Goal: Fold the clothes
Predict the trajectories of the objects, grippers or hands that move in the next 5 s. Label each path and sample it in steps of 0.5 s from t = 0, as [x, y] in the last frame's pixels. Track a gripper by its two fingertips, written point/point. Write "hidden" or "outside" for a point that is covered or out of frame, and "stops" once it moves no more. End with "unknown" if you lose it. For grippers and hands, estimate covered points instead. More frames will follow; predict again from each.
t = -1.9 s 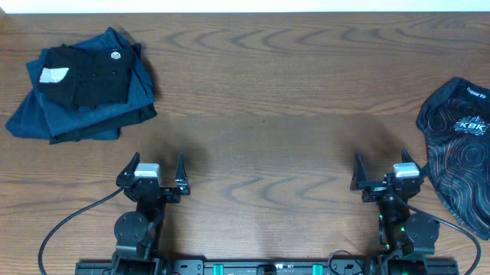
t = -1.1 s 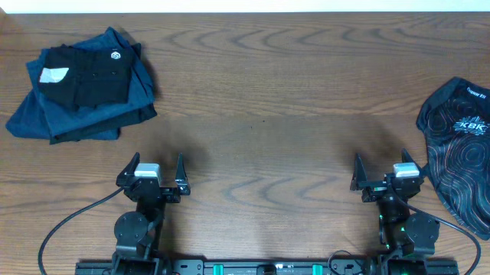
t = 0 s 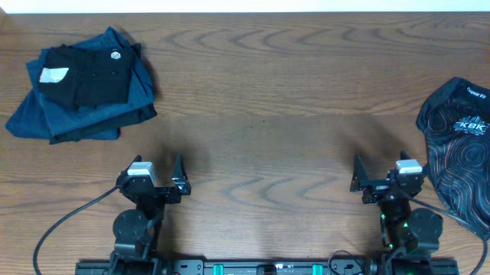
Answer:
black patterned jersey: [464, 153] [464, 153] [464, 153] [464, 153] [464, 153] [457, 138] [415, 124] [337, 147] stops
robot's left gripper: [140, 157]/[180, 156] [138, 146]/[180, 144] [143, 146]/[184, 143] [143, 145]/[184, 142] [143, 145]/[184, 142] [143, 141]/[184, 139] [143, 141]/[184, 139] [143, 146]/[184, 143] [156, 143]/[194, 135] [205, 144]/[237, 138] [222, 144]/[248, 142]
robot's right gripper: [358, 155]/[400, 152] [365, 133]/[407, 132] [373, 90]/[413, 92] [424, 91]/[461, 103] [432, 111]/[438, 113] [460, 81]/[460, 81] [312, 78]/[312, 78] [280, 96]/[292, 88] [346, 88]/[373, 87] [362, 91]/[390, 93] [363, 93]/[390, 94]

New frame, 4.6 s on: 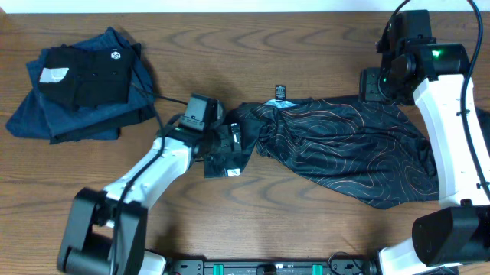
black patterned jersey: [337, 147] [337, 147] [336, 146] [335, 145] [322, 150] [320, 151] [318, 151] [312, 133] [315, 133] [315, 133] [319, 130]
robot's left gripper: [212, 144]/[243, 140] [225, 142]/[250, 140] [236, 138]/[238, 138] [214, 118]/[215, 118] [162, 117]/[162, 117] [158, 120]/[158, 120] [165, 136]/[166, 136] [164, 152]/[174, 149] [164, 164]/[185, 156] [177, 166]/[195, 159] [206, 144]/[207, 144]
robot's right gripper: [362, 92]/[390, 94] [363, 93]/[390, 94] [364, 94]/[389, 96] [366, 119]/[392, 121] [359, 152]/[384, 154] [363, 157]/[386, 163] [363, 151]/[373, 154] [357, 103]/[366, 105] [364, 74]/[388, 79] [365, 113]/[392, 118] [361, 144]/[387, 149]

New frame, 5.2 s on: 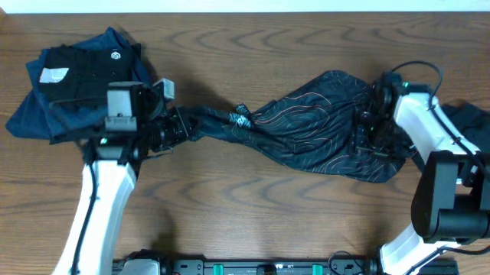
black patterned jersey: [320, 128] [311, 129] [297, 114] [277, 110] [279, 115] [272, 126] [281, 127] [284, 127] stops
robot's left gripper: [200, 120]/[200, 120] [196, 131]/[196, 131] [182, 107]/[183, 106] [166, 78]/[167, 78] [138, 92]/[139, 92] [159, 77]/[160, 77] [188, 73]/[189, 73] [194, 73]/[195, 73] [194, 84]/[195, 84] stops
robot's right gripper: [353, 156]/[378, 162] [360, 159]/[360, 159] [394, 85]/[394, 85] [381, 101]/[381, 101] [428, 104]/[428, 104] [401, 104]/[401, 104] [371, 103]/[374, 104] [376, 99]/[392, 103] [374, 124]/[387, 126] [371, 125]/[385, 127] [378, 117]/[391, 119]

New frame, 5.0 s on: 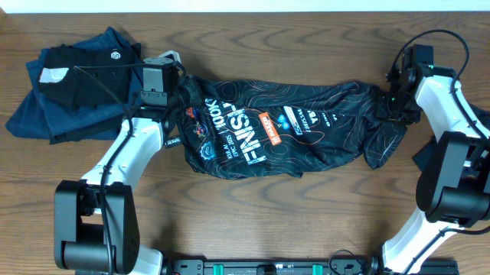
black patterned jersey: [285, 128] [285, 128] [285, 128] [285, 128] [285, 128] [283, 116] [291, 112] [296, 121] [277, 125] [280, 125] [283, 126]
robot's left gripper: [194, 85]/[195, 84] [194, 85]/[195, 84] [194, 85]/[195, 84] [194, 85]/[195, 84] [194, 85]/[195, 84] [183, 67]/[184, 67] [152, 68]/[153, 68] [142, 73]/[144, 73] [171, 65]/[172, 65] [185, 66]/[186, 65] [197, 62]/[198, 62]
robot's right gripper: [378, 117]/[391, 119] [377, 118]/[390, 120] [376, 117]/[389, 119] [375, 119]/[384, 120] [378, 118]/[378, 118] [409, 97]/[409, 97] [484, 78]/[484, 78] outside [433, 110]/[433, 110] [403, 108]/[403, 108] [393, 96]/[398, 97]

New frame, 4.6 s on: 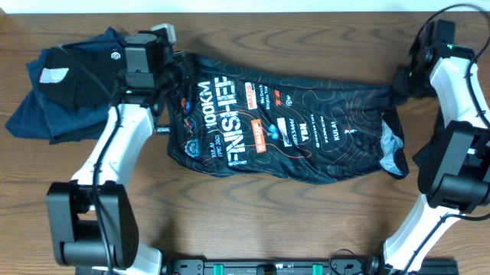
black patterned jersey: [282, 125] [283, 127] [283, 128] [283, 128] [283, 128] [283, 128] [283, 128] [283, 127] [283, 127] [283, 121] [292, 128]
robot's left gripper: [191, 58]/[192, 58] [196, 68]/[197, 67] [196, 88]/[197, 88] [196, 90]/[197, 90] [196, 90]/[197, 90] [196, 90]/[197, 90] [196, 92]/[196, 92] [196, 92]/[196, 92] [196, 92]/[196, 91] [175, 59]/[176, 58] [124, 103]/[125, 103]
robot's right gripper: [404, 90]/[408, 91] [383, 106]/[389, 107] [357, 118]/[368, 115] [364, 144]/[377, 139] [366, 132]/[377, 129] [364, 129]/[374, 126] [362, 130]/[372, 127] [367, 132]/[367, 132] [377, 123]/[377, 123] [424, 62]/[424, 62] outside

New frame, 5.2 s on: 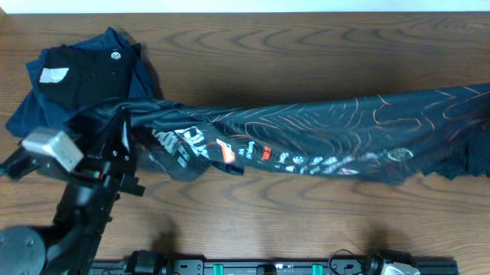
black patterned jersey: [299, 137] [299, 131] [296, 102] [301, 50] [290, 77] [282, 115] [282, 118] [282, 115] stops
robot's left gripper: [122, 106]/[123, 106] [161, 56]/[163, 56] outside outside [185, 131]/[186, 131] [190, 193]/[191, 193] [188, 183]/[189, 183] [188, 155]/[189, 155] [189, 151]/[191, 150] [182, 148]/[200, 143] [182, 158]/[200, 152]
robot's right gripper: outside [488, 41]/[488, 41] [446, 2]/[446, 2] outside [427, 118]/[427, 118] [435, 157]/[435, 157] [428, 159]/[428, 159] [411, 142]/[411, 142] [409, 137]/[409, 137] [404, 131]/[415, 135] [399, 153]/[400, 153]

